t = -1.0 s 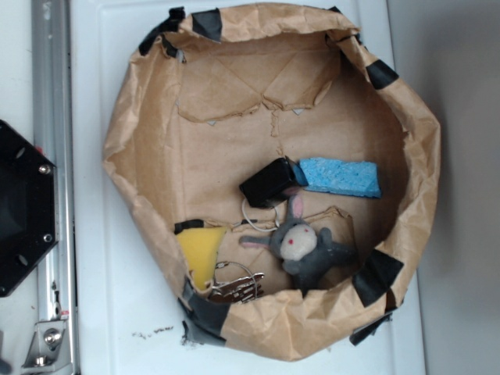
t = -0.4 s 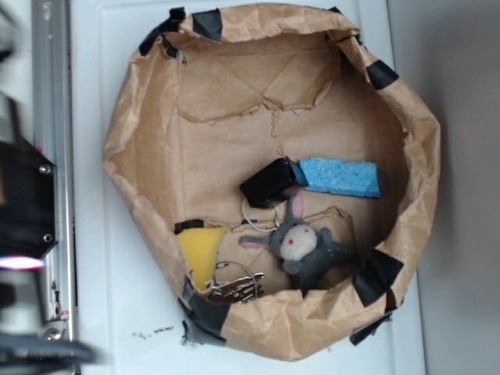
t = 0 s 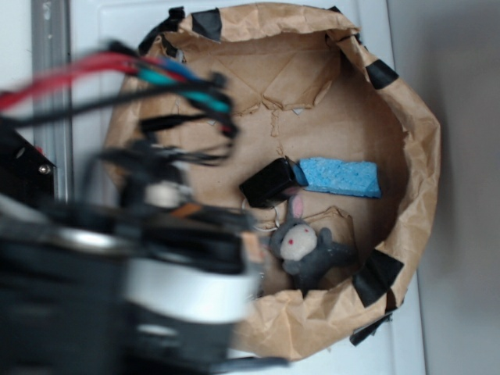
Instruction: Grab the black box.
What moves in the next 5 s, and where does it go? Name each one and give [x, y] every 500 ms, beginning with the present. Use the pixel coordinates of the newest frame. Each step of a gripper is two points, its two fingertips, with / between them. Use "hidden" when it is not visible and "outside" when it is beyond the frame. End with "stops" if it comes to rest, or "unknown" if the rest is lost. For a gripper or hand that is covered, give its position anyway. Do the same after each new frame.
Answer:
black box: [270, 183] hidden [270, 183] [284, 175] [291, 170] [289, 170] hidden hidden hidden hidden hidden
robot's right gripper: [172, 197]/[191, 298] [253, 156]/[268, 237] [250, 129]/[263, 201] [248, 119]/[263, 186] [230, 92]/[249, 163] [239, 95]/[257, 165] [263, 142]/[270, 211] [272, 157]/[265, 226] [282, 161]/[268, 228] [280, 166]/[274, 209] [278, 127]/[270, 198]

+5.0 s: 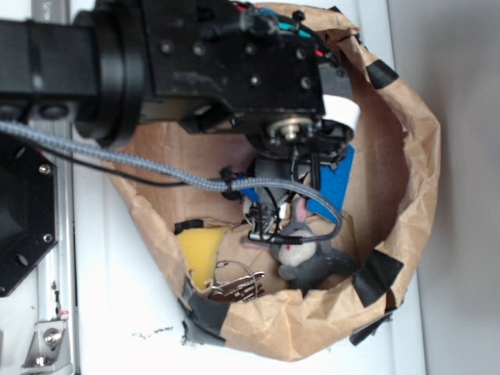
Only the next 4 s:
yellow sponge: [200, 255] [200, 255] [200, 255] [200, 255] [198, 255] [189, 251] [189, 246] [191, 240] [192, 233]
robot's right gripper: [278, 127]/[270, 198] [293, 118]/[283, 187] [299, 121]/[286, 188] [294, 135]/[277, 200] [271, 152]/[252, 215] [241, 169]/[219, 228] [235, 178]/[221, 220] [233, 177]/[223, 221] [235, 137]/[241, 195]

